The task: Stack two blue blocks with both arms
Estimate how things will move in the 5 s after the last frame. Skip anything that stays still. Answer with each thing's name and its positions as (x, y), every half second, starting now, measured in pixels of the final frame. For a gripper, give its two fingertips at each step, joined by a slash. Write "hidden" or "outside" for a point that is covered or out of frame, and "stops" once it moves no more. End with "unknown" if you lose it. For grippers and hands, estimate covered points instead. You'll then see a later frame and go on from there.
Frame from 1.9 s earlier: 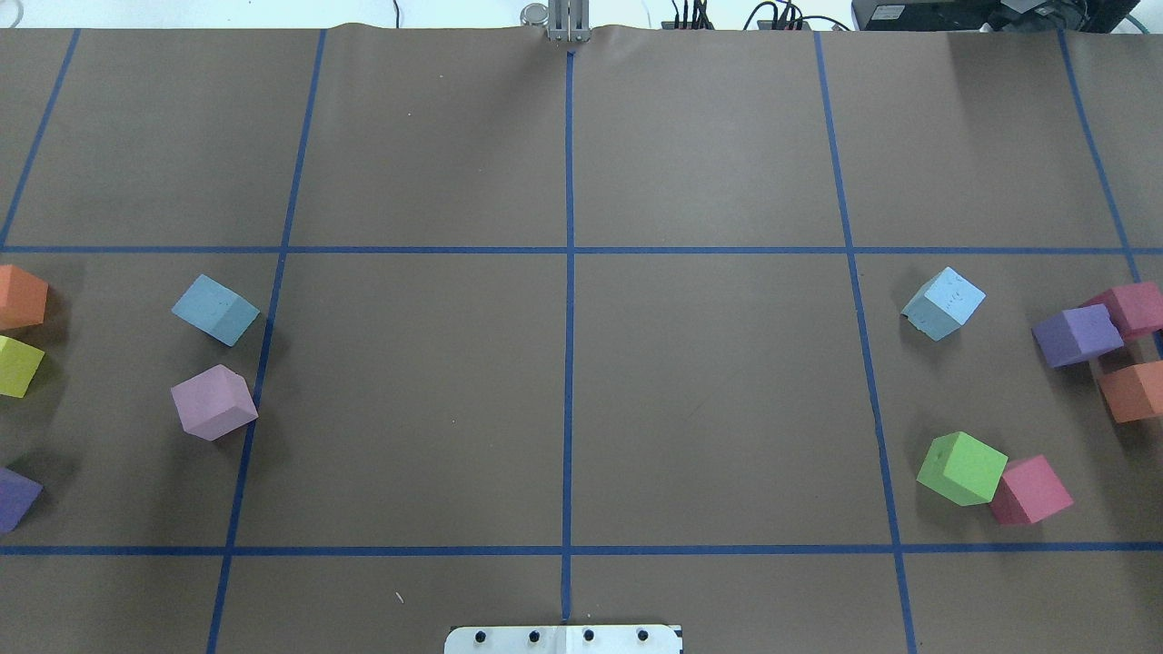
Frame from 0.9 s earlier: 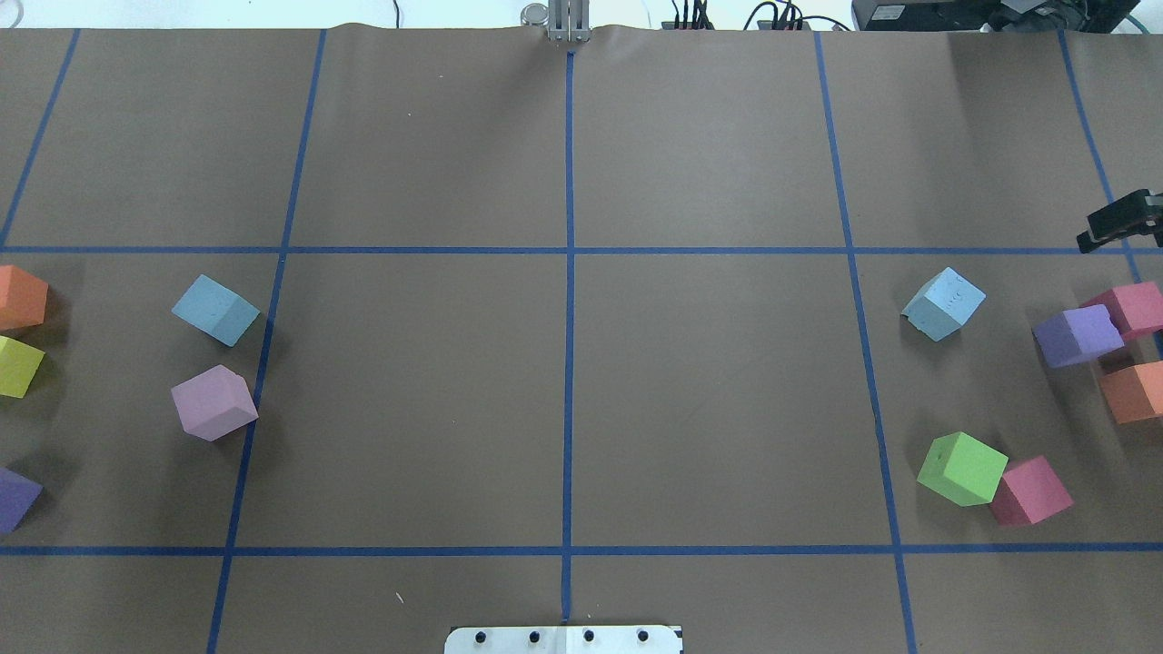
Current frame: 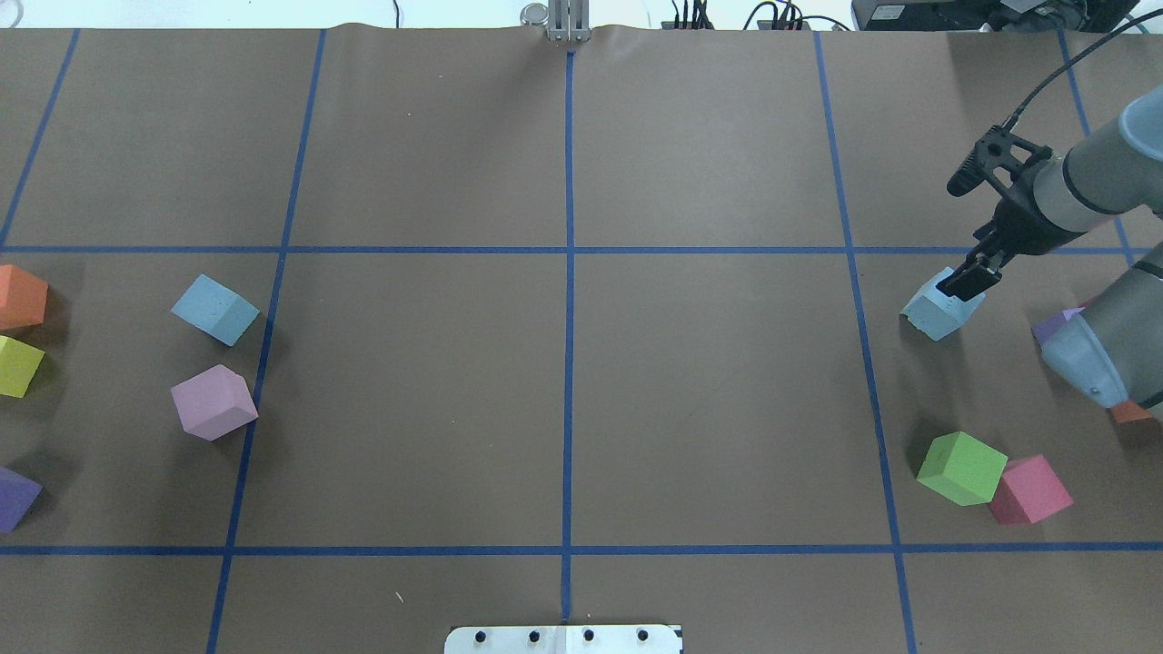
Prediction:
light blue block: (943, 303) (942, 303) (942, 303) (941, 303) (902, 291) (854, 283) (743, 307) (632, 332) (567, 346) stops
robot's right gripper: (942, 289)/(976, 241) (939, 305)/(975, 261) (921, 321)/(959, 280) (920, 334)/(956, 295) (919, 332)/(942, 307) (825, 301)/(857, 286) (656, 323)/(696, 320) (550, 353)/(591, 355) stops

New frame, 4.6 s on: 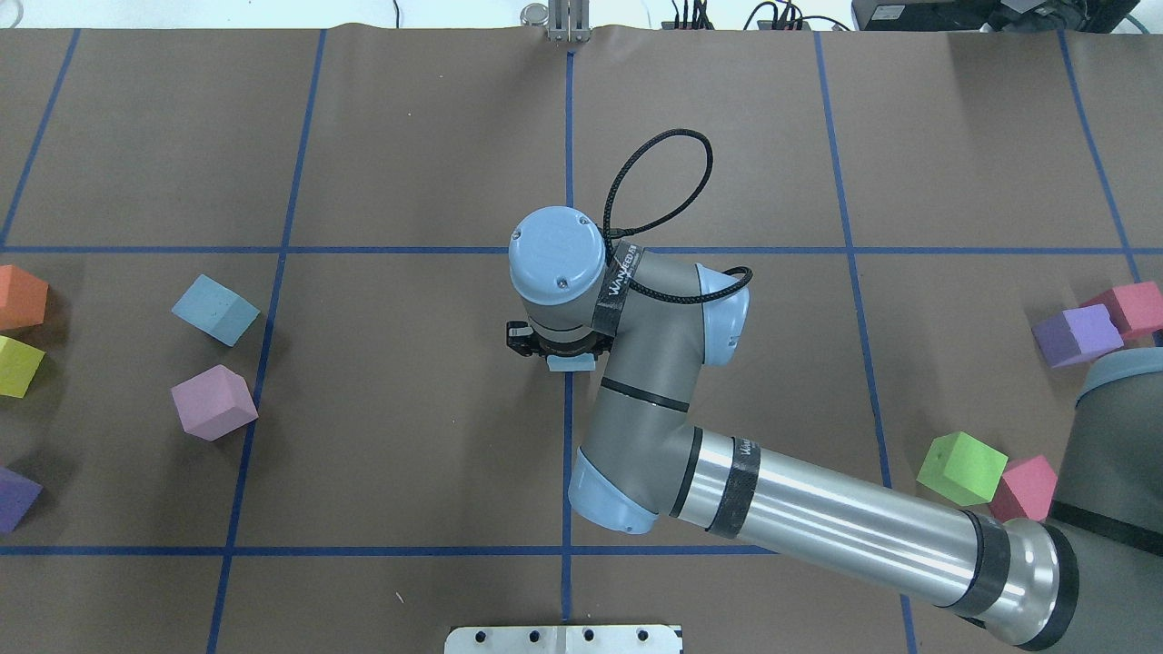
robot's left gripper: outside outside outside outside outside (55, 189)/(109, 219) (121, 237)/(174, 270) (171, 276)/(226, 301) (187, 284)/(241, 307) (208, 299)/(260, 323) (225, 307)/(261, 323)
robot's right gripper: (552, 356)/(591, 355) (541, 353)/(598, 351) (535, 289)/(607, 293) (681, 160)/(754, 164) (948, 128)/(1017, 114) outside outside outside stops

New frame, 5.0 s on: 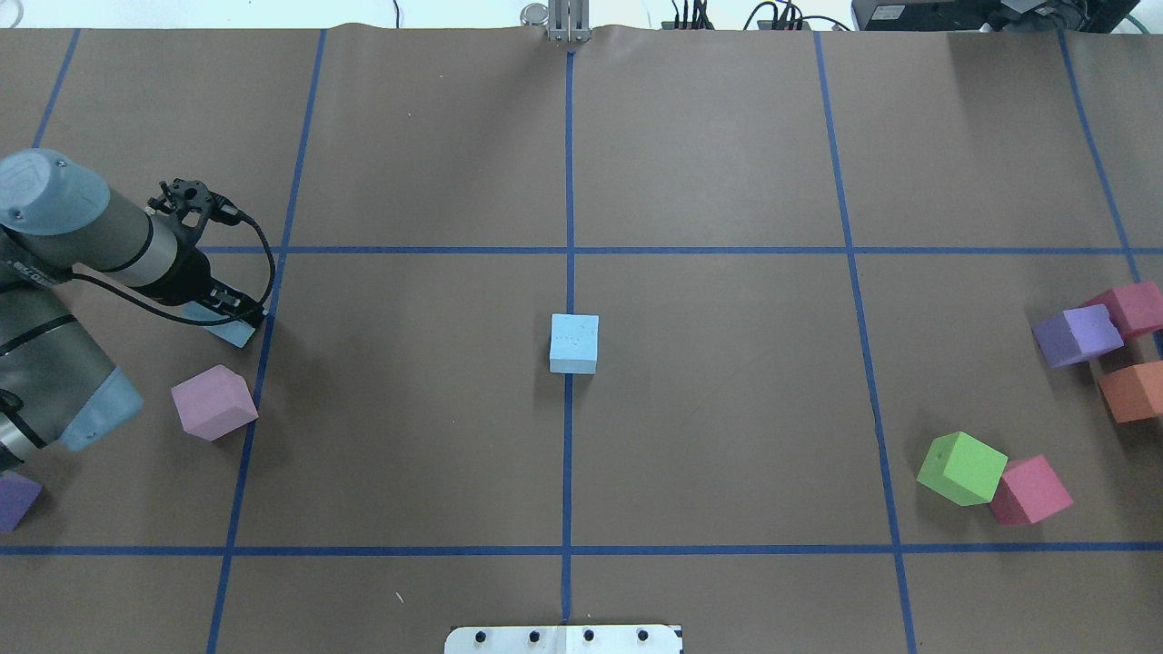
light blue block: (224, 312) (277, 296) (451, 273) (545, 316) (574, 331) stops
robot's left gripper: (226, 307)/(262, 323) (297, 271)/(335, 279) (439, 273)/(484, 270) (537, 322)/(584, 319) (555, 336)/(602, 334) (551, 332)/(598, 331) (550, 331)/(597, 331) (543, 320)/(614, 320) (515, 254)/(590, 249) (357, 223)/(427, 234) (121, 191)/(182, 215)

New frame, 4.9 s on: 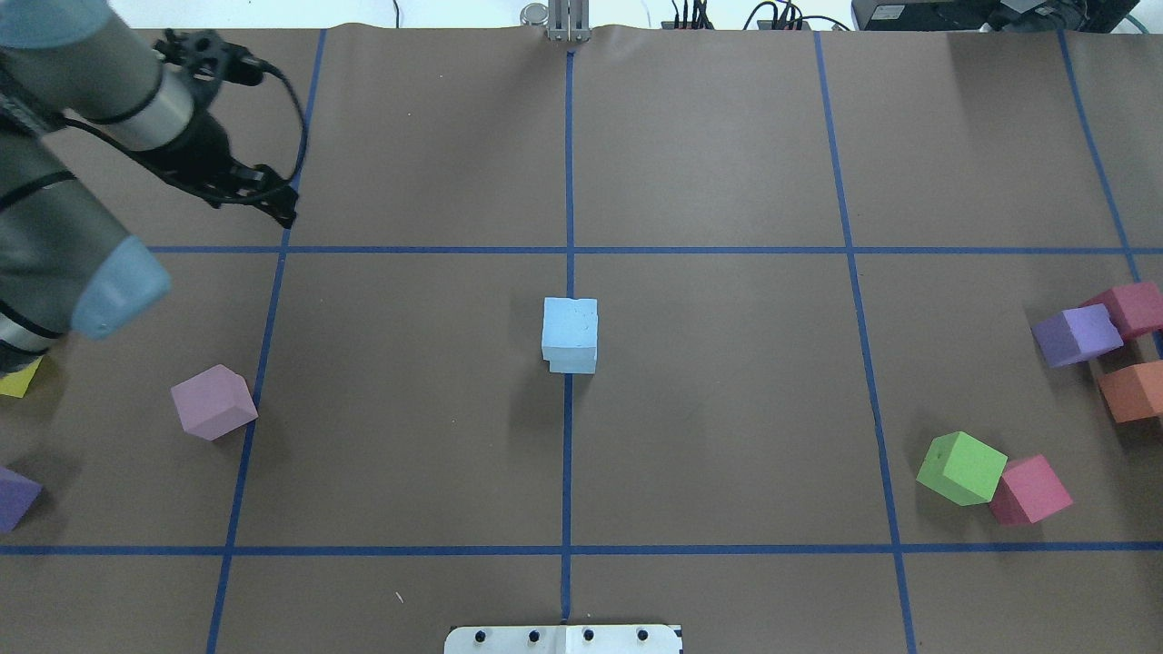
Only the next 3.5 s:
robot's left gripper: (182, 198)/(245, 220) outside outside outside outside outside stops

